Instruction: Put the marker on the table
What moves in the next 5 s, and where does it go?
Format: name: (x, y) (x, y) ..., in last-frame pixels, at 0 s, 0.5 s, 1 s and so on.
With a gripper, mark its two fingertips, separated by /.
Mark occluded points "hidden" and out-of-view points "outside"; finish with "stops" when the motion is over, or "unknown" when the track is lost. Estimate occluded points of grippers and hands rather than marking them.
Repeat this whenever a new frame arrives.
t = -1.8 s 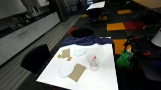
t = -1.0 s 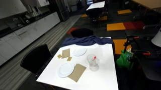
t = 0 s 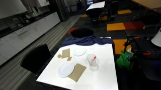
gripper: (108, 16)/(111, 20) (102, 26)/(104, 32) (98, 36)/(100, 43) (96, 43)/(98, 50) (97, 45)/(98, 52) (97, 47)/(98, 53) (95, 50)/(96, 54) (94, 53)/(95, 57) (93, 55)/(93, 58) (92, 57)/(92, 60) (93, 58)/(93, 61)

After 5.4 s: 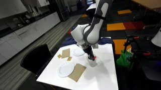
white marker with red cap: (93, 60) (91, 58) (90, 57) (90, 49) (91, 41) (92, 38) (93, 40) (94, 42) (95, 46) (95, 49) (96, 52)
gripper: (93, 57)/(94, 60) (92, 57)/(92, 59) (90, 55)/(90, 57) (91, 47)/(90, 48) (93, 39)/(92, 41) (94, 36)/(93, 37) (96, 38)/(95, 39) (96, 44)/(95, 45) (96, 47)/(95, 48) (96, 48)/(94, 49) (96, 47)/(91, 51)

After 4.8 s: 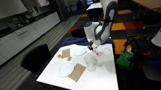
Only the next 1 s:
gripper: (96, 48)/(93, 50) (95, 46)/(89, 50) (95, 41)/(89, 46)

